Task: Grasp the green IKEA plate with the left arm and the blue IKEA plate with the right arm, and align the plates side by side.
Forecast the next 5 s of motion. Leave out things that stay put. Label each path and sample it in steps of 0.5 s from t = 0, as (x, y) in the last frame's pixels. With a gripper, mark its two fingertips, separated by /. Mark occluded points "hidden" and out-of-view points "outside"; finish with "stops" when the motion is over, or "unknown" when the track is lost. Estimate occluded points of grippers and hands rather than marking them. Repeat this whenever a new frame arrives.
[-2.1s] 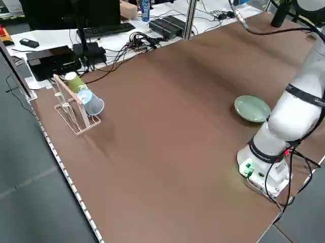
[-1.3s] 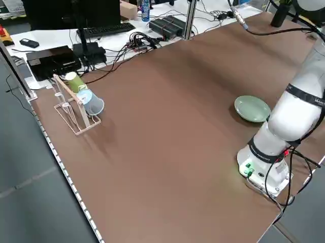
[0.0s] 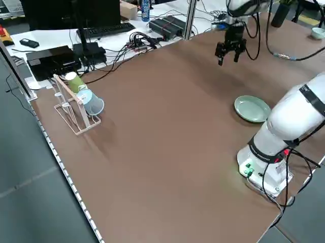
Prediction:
green plate: (252, 109) (252, 109) (252, 109) (252, 109) (252, 109) (251, 106) (251, 103) (250, 100) (248, 98) (247, 95) (245, 93)
left gripper: (220, 65)/(236, 62) (228, 77)/(242, 73) (236, 88)/(248, 85) (240, 97)/(251, 94) (242, 104)/(252, 102) (239, 99)/(250, 96) (238, 95)/(248, 92) (237, 93)/(246, 90) (235, 92)/(245, 88) (234, 91)/(243, 87) (231, 89)/(241, 85)

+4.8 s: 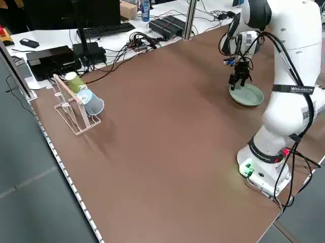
green plate: (246, 94) (243, 91) (240, 88) (237, 85) (234, 83) (233, 78) (231, 74) (230, 72) (228, 71) stops
blue plate: hidden hidden hidden (277, 56) (266, 56) (261, 57) (258, 58) (255, 58) (253, 59) (251, 59) (248, 59)
left gripper: (233, 90)/(242, 86) (230, 87)/(239, 83) (226, 84)/(236, 80) (223, 82)/(233, 77) (221, 80)/(230, 75) (219, 77)/(228, 73) (219, 75)/(228, 70) (219, 72)/(228, 68) (219, 70)/(228, 66) stops
right gripper: outside outside outside (267, 56)/(272, 58) (259, 57)/(264, 59) (253, 58)/(259, 59) (249, 58)/(254, 59) (246, 58)/(251, 60) (243, 59)/(249, 60) (240, 59)/(246, 61) (239, 60)/(244, 62)

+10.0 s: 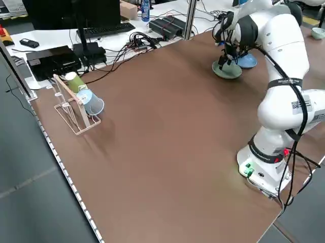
left gripper: (220, 70)/(229, 65) (219, 69)/(228, 65) (217, 68)/(226, 64) (216, 68)/(225, 63) (215, 67)/(224, 62) (214, 66)/(223, 61) (214, 63)/(222, 58) (213, 60)/(222, 55) (211, 50)/(220, 46) (207, 37)/(218, 32) (196, 27)/(208, 22)

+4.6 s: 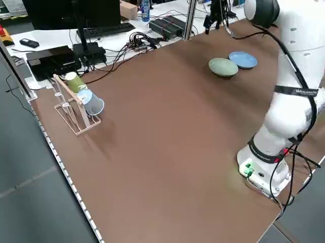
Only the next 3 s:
left gripper: (207, 34)/(217, 29) (193, 25)/(205, 20) (180, 15)/(193, 12) (180, 15)/(194, 11) (179, 14)/(194, 10) (177, 11)/(192, 7) (177, 10)/(192, 6)

